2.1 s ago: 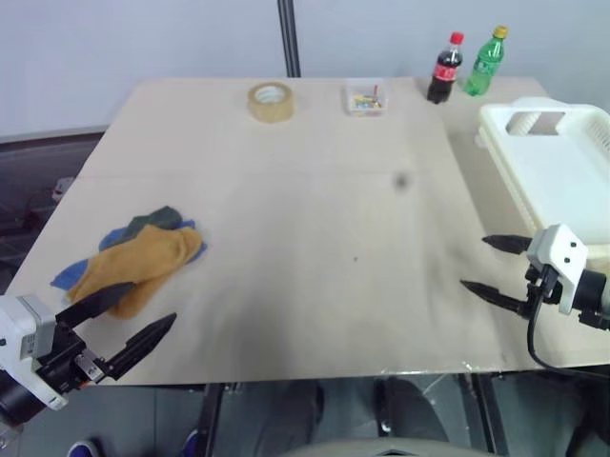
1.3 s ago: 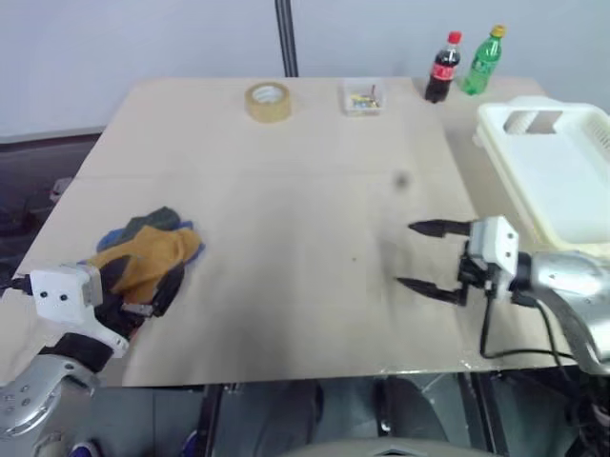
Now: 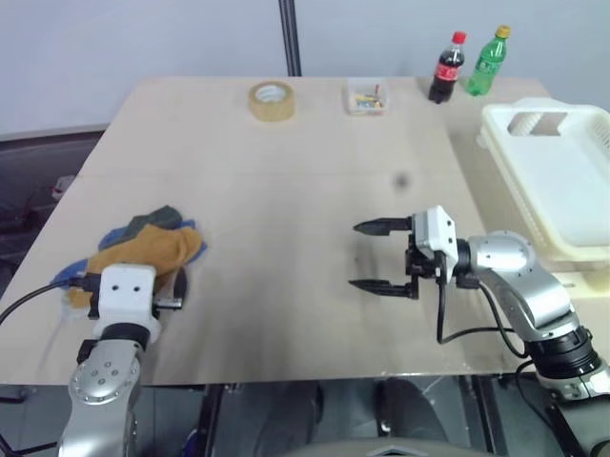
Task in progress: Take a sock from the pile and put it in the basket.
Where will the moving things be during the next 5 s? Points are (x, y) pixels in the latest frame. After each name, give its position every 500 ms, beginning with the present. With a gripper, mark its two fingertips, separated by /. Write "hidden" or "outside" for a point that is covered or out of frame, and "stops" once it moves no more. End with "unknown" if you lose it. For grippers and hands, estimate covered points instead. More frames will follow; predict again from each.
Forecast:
mustard yellow sock: (132, 261) (130, 262) (137, 266) (210, 263) (326, 254) (325, 257) (324, 258) (323, 258) (323, 258) (302, 250) (243, 236)
left gripper: (125, 268)/(182, 268) (133, 270)/(177, 270) (161, 266)/(184, 267) (245, 259)/(256, 260) (356, 252)/(363, 254) (291, 255)/(306, 261) (267, 261)/(285, 273) (269, 258)/(291, 276) (270, 251)/(290, 264) (271, 239)/(275, 242) (256, 199)/(260, 203)
right gripper: (353, 228)/(348, 282) (358, 216)/(352, 270) (363, 208)/(355, 262) (380, 209)/(368, 261) (406, 214)/(390, 262) (383, 216)/(369, 262) (395, 219)/(380, 266) (405, 217)/(387, 264) (416, 222)/(397, 270) (422, 228)/(403, 277) (422, 234)/(402, 282)

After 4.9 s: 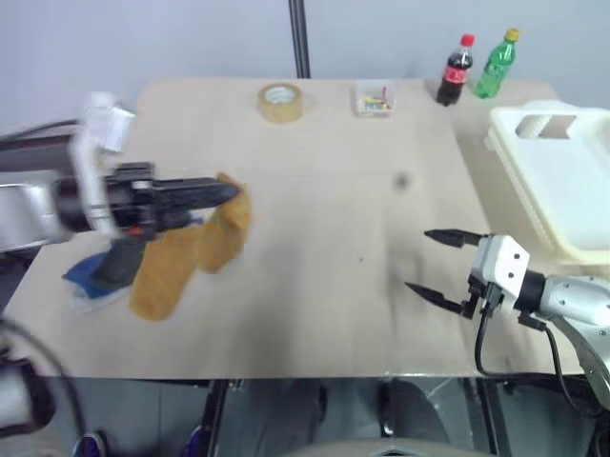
mustard yellow sock: (223, 227) (323, 273) (333, 269) (340, 274) (347, 279) stops
mustard yellow sock: (166, 268) (151, 275) (169, 266) (164, 269) (158, 273) (160, 273) (165, 270) (169, 267) (163, 270) (158, 274) (167, 270)
dark green sock: (134, 248) (117, 254) (136, 245) (131, 247) (126, 250) (125, 250) (130, 247) (136, 244) (132, 247) (128, 249) (139, 248)
blue sock: (136, 253) (119, 262) (138, 251) (133, 254) (128, 257) (127, 257) (132, 254) (138, 250) (133, 253) (129, 255) (141, 253)
white sock: (131, 271) (112, 282) (132, 269) (126, 272) (121, 276) (120, 276) (125, 273) (131, 269) (127, 272) (123, 274) (132, 271)
left gripper: (235, 186)/(239, 190) (336, 251)/(341, 254) (285, 257)/(295, 270) (264, 248)/(280, 260) (243, 239)/(264, 250) (145, 250)/(170, 251) (158, 247)/(170, 245) (189, 241)/(200, 240) (189, 243)/(201, 242) (189, 244)/(202, 244) (198, 241)/(208, 242)
right gripper: (423, 232)/(404, 282) (417, 243)/(394, 285) (376, 250)/(355, 281) (381, 242)/(364, 272) (385, 233)/(374, 264) (378, 210)/(364, 259) (371, 212)/(359, 263) (373, 214)/(361, 265) (375, 212)/(362, 263) (377, 210)/(363, 261) (381, 209)/(365, 259)

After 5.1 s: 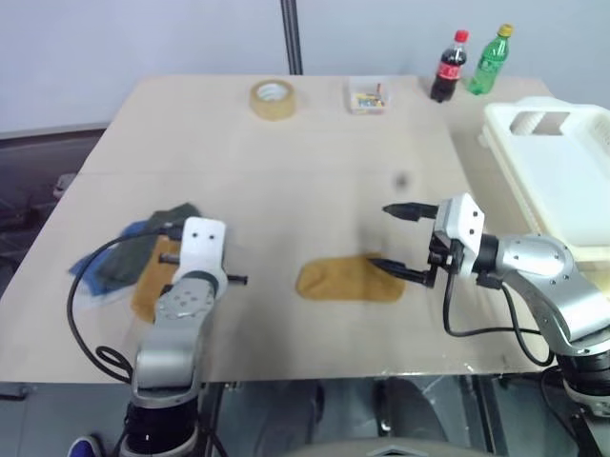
mustard yellow sock: (172, 268) (180, 261) (164, 262) (164, 262) (164, 262) (191, 257) (250, 247) (218, 238) (177, 255) (182, 256) (184, 256)
dark green sock: (144, 248) (152, 238) (134, 243) (134, 243) (134, 243) (164, 236) (227, 220) (174, 238) (126, 264) (134, 263) (137, 260)
blue sock: (145, 251) (147, 247) (132, 251) (132, 251) (132, 251) (159, 243) (217, 226) (166, 248) (120, 273) (129, 269) (132, 268)
white sock: (136, 269) (145, 264) (129, 268) (129, 268) (129, 268) (157, 260) (217, 241) (170, 265) (126, 291) (133, 287) (134, 287)
left gripper: (201, 240)/(211, 241) (198, 231)/(208, 233) (185, 235)/(194, 237) (180, 234)/(201, 238) (175, 233)/(208, 239) (213, 226)/(223, 229) (267, 209)/(274, 212) (211, 209)/(218, 211) (163, 226)/(173, 228) (174, 233)/(189, 237) (183, 237)/(194, 240)

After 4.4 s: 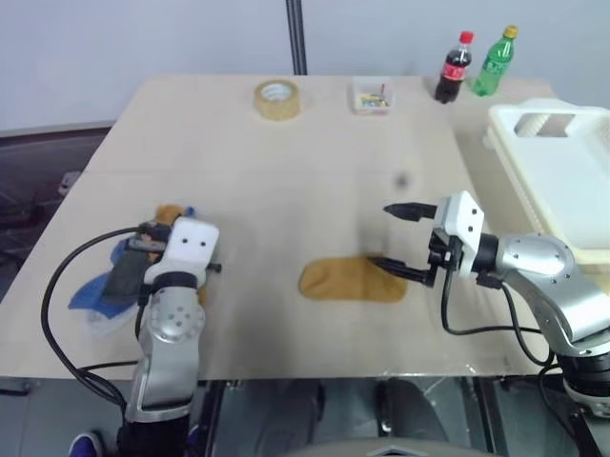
mustard yellow sock: (181, 256) (184, 256) (187, 255) (227, 233) (256, 227) (286, 220) (302, 228) (319, 245) (335, 266) (345, 283) (346, 283)
dark green sock: (133, 264) (137, 261) (140, 258) (145, 256) (140, 260) (134, 265) (129, 267) (130, 267) (132, 266) (137, 263) (139, 261)
blue sock: (129, 269) (132, 268) (135, 267) (141, 265) (137, 269) (133, 273) (130, 275) (131, 274) (134, 273) (139, 270) (141, 268)
left gripper: (173, 232)/(188, 236) (181, 236)/(193, 239) (190, 240)/(199, 242) (221, 229)/(231, 230) (230, 230)/(247, 230) (239, 231)/(262, 230) (256, 238)/(274, 238) (270, 250)/(280, 252) (287, 268)/(291, 271) (301, 284)/(305, 286) (257, 277)/(268, 283)
right gripper: (382, 208)/(366, 257) (383, 209)/(366, 257) (383, 209)/(367, 258) (375, 207)/(358, 251) (354, 200)/(337, 233) (333, 193)/(316, 215) (347, 203)/(331, 216) (372, 228)/(360, 237) (388, 258)/(382, 261) (396, 280)/(392, 283) (392, 273)/(383, 281)

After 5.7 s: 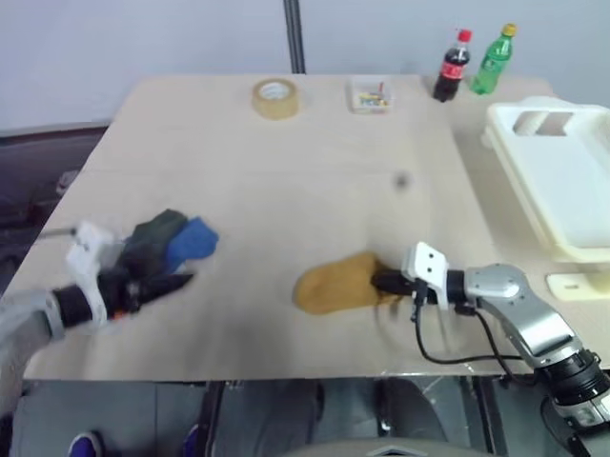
mustard yellow sock: (346, 285) (346, 285) (353, 282) (369, 280) (372, 280) (401, 235) (436, 179) (488, 124) (509, 137) (526, 150) (529, 152)
mustard yellow sock: (346, 283) (346, 283) (352, 280) (368, 278) (372, 278) (401, 233) (436, 177) (488, 122) (509, 136) (526, 149) (529, 150)
dark green sock: (143, 257) (140, 259) (138, 261) (138, 261) (138, 261) (139, 260) (140, 259) (132, 264) (128, 268) stops
blue sock: (145, 265) (143, 267) (141, 268) (141, 268) (141, 268) (142, 268) (143, 267) (134, 272) (130, 277) (127, 281) (131, 278)
white sock: (139, 286) (138, 288) (137, 290) (137, 290) (137, 290) (138, 290) (139, 289) (132, 294) (127, 300) (124, 304) (129, 300)
left gripper: (189, 273)/(194, 276) (264, 274)/(270, 277) (333, 291)/(338, 295) (377, 278)/(382, 281) (376, 271)/(389, 282) (359, 235)/(375, 253) (341, 191)/(358, 216) (360, 160)/(380, 186) (351, 164)/(371, 187) (330, 167)/(351, 190) (282, 164)/(310, 191)
right gripper: (374, 276)/(371, 281) (372, 277)/(369, 282) (372, 281)/(368, 286) (381, 282)/(372, 293) (407, 259)/(390, 296) (427, 215)/(413, 245) (445, 166)/(437, 180) (493, 111)/(483, 117) (526, 101)/(494, 119) (519, 129)/(477, 159) (500, 164)/(460, 194)

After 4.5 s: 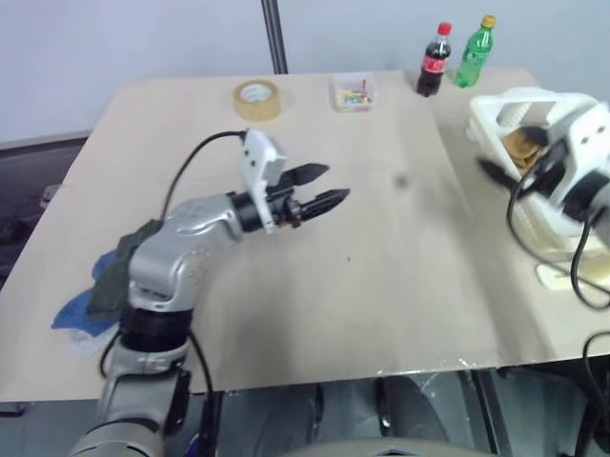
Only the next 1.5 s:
left gripper: (330, 167)/(351, 190) (282, 164)/(310, 191) (234, 161)/(270, 191) (193, 176)/(234, 207)
right gripper: (519, 129)/(477, 159) (500, 164)/(460, 194) (480, 199)/(444, 230) (462, 227)/(429, 258)

